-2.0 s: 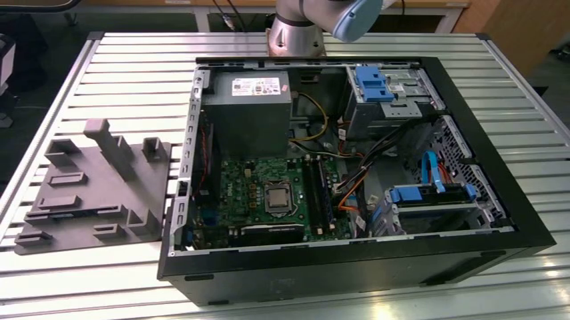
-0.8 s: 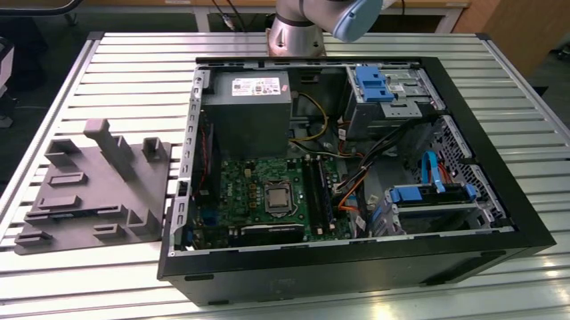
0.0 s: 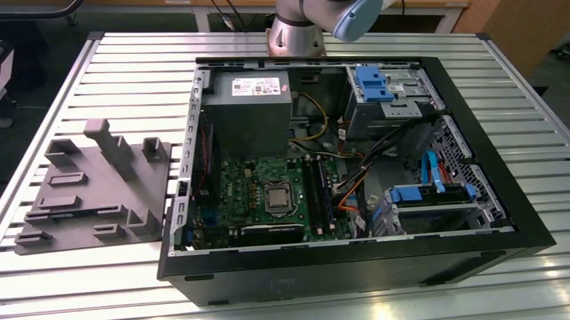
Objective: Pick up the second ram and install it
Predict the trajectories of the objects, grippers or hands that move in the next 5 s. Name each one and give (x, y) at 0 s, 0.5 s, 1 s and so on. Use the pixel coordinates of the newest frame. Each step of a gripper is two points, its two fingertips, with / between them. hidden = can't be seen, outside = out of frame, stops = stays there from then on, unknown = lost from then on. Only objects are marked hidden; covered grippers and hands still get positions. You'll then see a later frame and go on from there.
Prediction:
gripper: (5, 111)/(4, 111) (5, 113)/(5, 113) (5, 115)/(5, 115) (6, 117)/(5, 117) (6, 119)/(6, 119) (7, 121)/(6, 121) (7, 123)/(7, 123) (8, 125)/(7, 125) (8, 127)/(8, 127) (9, 130)/(9, 130) (10, 132)/(9, 132)

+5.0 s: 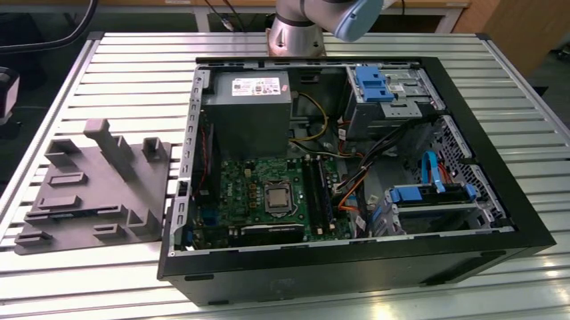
gripper: (10, 132)/(9, 132) (11, 135)/(10, 135) (12, 137)/(11, 137) (12, 139)/(12, 139) (13, 142)/(13, 142) (14, 144)/(13, 144) (15, 147)/(14, 147) (15, 149)/(15, 149) (17, 151)/(16, 151) (18, 153)/(17, 153) (19, 156)/(18, 156)

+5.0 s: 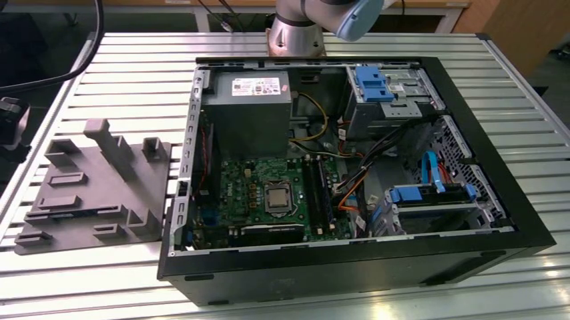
gripper: (19, 156)/(18, 156) (20, 158)/(20, 158) (22, 161)/(21, 161) (23, 163)/(23, 163) (25, 165)/(24, 165) stops

